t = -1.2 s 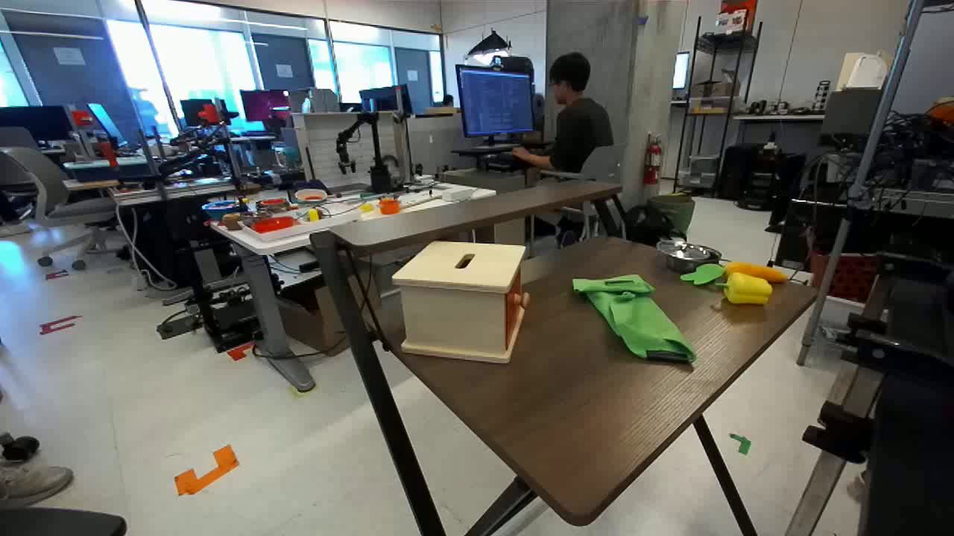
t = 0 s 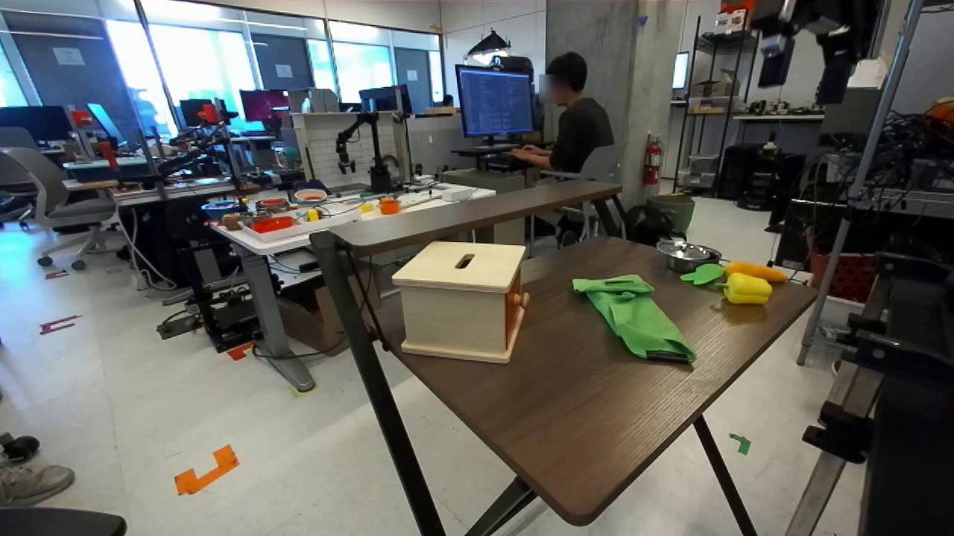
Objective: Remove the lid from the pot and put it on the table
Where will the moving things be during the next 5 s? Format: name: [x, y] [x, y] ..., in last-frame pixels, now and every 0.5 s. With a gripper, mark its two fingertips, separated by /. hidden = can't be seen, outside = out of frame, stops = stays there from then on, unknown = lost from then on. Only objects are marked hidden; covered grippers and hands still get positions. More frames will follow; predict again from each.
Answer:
gripper: [828, 103]/[775, 88] [775, 154]/[720, 151] [762, 202]/[708, 208] [756, 223]/[704, 229] [744, 227]/[694, 231] [713, 232]/[665, 233] [699, 241]/[652, 240] [686, 243]/[640, 239] [689, 247]/[642, 240] [698, 241]/[650, 234] [710, 248]/[662, 241]

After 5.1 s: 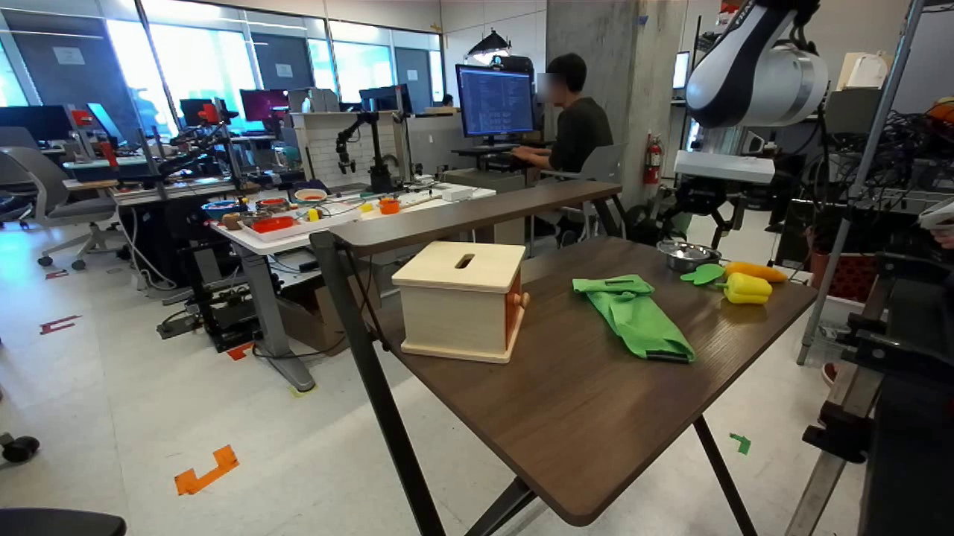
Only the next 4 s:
silver pot lid: [683, 249] [683, 249] [686, 250] [676, 236] [667, 221] [654, 218] [635, 240] [623, 268] [623, 268]
gripper: [712, 248]/[664, 241] [719, 248]/[670, 242] [712, 251]/[681, 247] [700, 252]/[690, 250] [688, 241]/[678, 239] [659, 209]/[649, 207] [638, 240]/[629, 238] [627, 267]/[618, 265] [635, 260]/[603, 255]

